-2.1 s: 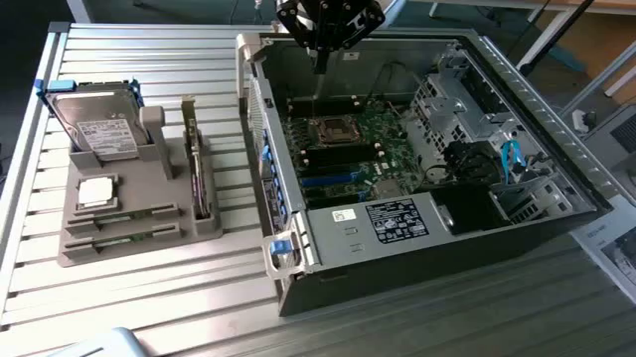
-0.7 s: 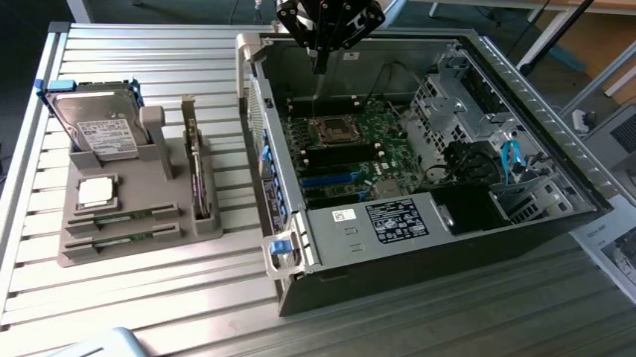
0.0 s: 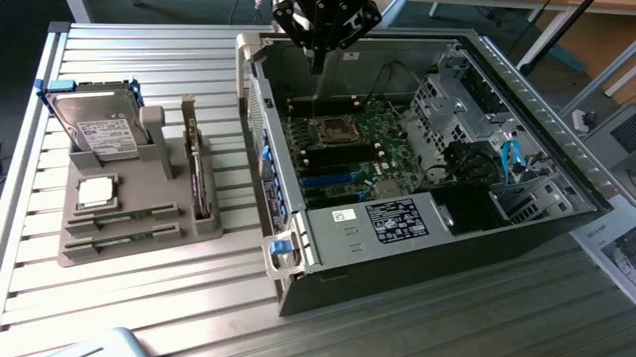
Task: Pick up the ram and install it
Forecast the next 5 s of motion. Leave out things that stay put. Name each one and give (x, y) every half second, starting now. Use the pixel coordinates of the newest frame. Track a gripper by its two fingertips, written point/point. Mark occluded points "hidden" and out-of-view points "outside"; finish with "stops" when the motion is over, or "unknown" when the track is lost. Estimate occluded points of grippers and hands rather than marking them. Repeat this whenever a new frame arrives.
black robot gripper: (314, 71)/(320, 71) (310, 71)/(316, 71) (304, 72)/(310, 72) (297, 72)/(303, 72) (289, 73)/(295, 73) (278, 73)/(284, 73) (268, 74)/(274, 74) (257, 74)/(263, 74) (247, 74)/(253, 74) (239, 75)/(245, 75) (231, 75)/(237, 75)

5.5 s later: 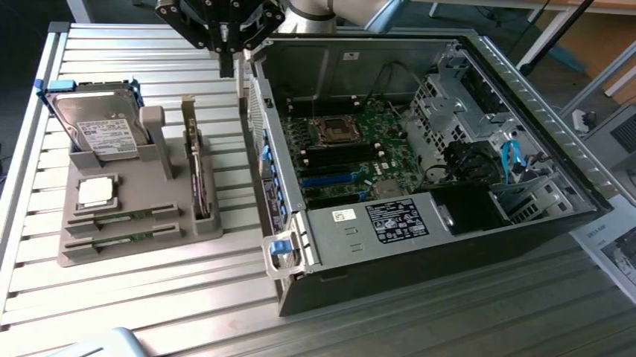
black robot gripper: (224, 75)/(230, 75) (212, 76)/(219, 76) (201, 76)/(208, 76) (183, 77)/(190, 77) (174, 77)/(181, 77) (162, 78)/(169, 78) (148, 78)/(156, 78) (133, 79)/(141, 79) (118, 80)/(126, 79) (106, 80)/(114, 80) (95, 80)/(103, 80)

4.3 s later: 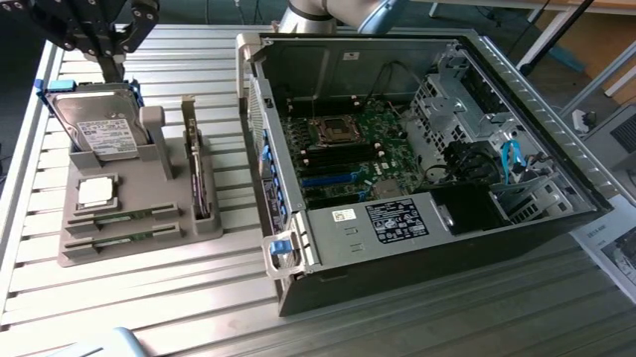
black robot gripper: (110, 80)/(118, 79) (100, 80)/(108, 80) (93, 81)/(101, 80) (89, 81)/(97, 80) (89, 81)/(97, 80) (89, 81)/(97, 80) (89, 82)/(97, 81) (89, 84)/(97, 84) (88, 89)/(96, 88) (87, 94)/(95, 93) (87, 95)/(95, 94)

